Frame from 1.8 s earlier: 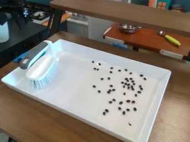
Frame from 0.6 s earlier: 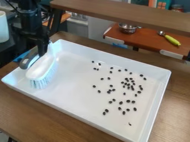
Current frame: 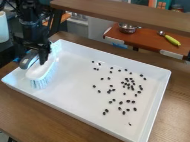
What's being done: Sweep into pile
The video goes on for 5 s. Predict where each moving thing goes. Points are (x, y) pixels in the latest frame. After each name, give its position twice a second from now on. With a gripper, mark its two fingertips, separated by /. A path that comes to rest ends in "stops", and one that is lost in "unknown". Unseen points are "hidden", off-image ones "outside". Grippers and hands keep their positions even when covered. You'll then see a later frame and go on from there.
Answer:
white scrub brush with gray handle: (41, 66) (39, 66) (40, 66) (50, 72) (68, 81) (86, 91) (100, 97) (106, 95) (85, 73) (58, 57) (56, 56)
black beans: (121, 88) (121, 88) (121, 88) (122, 88) (122, 88) (122, 88) (124, 89) (125, 90) stops
black robot gripper: (42, 64)/(21, 58) (38, 67)/(27, 63) (38, 68)/(29, 64) (49, 74)/(39, 70) (67, 84)/(56, 79) (85, 94)/(72, 89) (101, 101)/(87, 96) (108, 97)/(93, 92) (84, 72)/(69, 67) (55, 58)/(43, 53) (54, 57)/(43, 52)

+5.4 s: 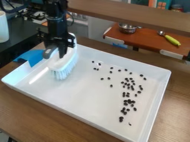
white scrub brush with gray handle: (61, 58) (75, 64) (87, 69) (98, 75) (110, 80) (108, 73) (106, 67) (100, 61) (80, 60) (77, 62) (86, 65)
black beans: (125, 90) (126, 90) (127, 91) (128, 91) (129, 91) (131, 92) (132, 93) (134, 94) stops
black robot gripper: (61, 58)/(51, 54) (75, 64)/(63, 61) (88, 69)/(76, 65) (100, 74)/(88, 70) (113, 79)/(101, 74) (110, 72)/(97, 67) (106, 64)/(93, 60) (99, 59)/(86, 55) (80, 61)/(67, 57) (78, 63)/(66, 59) (87, 66)/(76, 62)

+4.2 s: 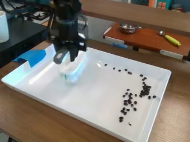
white scrub brush with gray handle: (72, 60) (80, 63) (89, 67) (101, 71) (108, 73) (114, 73) (119, 73) (124, 74) (130, 76) (130, 80) (126, 89)
black beans: (134, 94) (134, 94) (134, 94) (134, 94) (135, 94) (135, 94) (136, 95) (137, 95) (138, 96) (140, 99) (140, 105)
black robot gripper: (72, 62)/(60, 58) (81, 65)/(70, 60) (91, 67)/(80, 63) (104, 71)/(92, 67) (111, 73)/(99, 69) (115, 74)/(104, 69) (118, 76)/(107, 70) (121, 77)/(111, 70) (124, 78)/(116, 71) (122, 82)/(115, 74) (115, 90)/(110, 80)

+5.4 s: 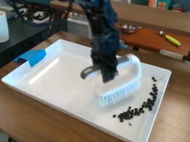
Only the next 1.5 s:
white scrub brush with gray handle: (115, 81) (78, 67) (76, 78) (86, 88)
black robot gripper: (106, 82)/(100, 73) (71, 68)/(62, 60) (74, 79)/(63, 72) (90, 88)/(75, 83)

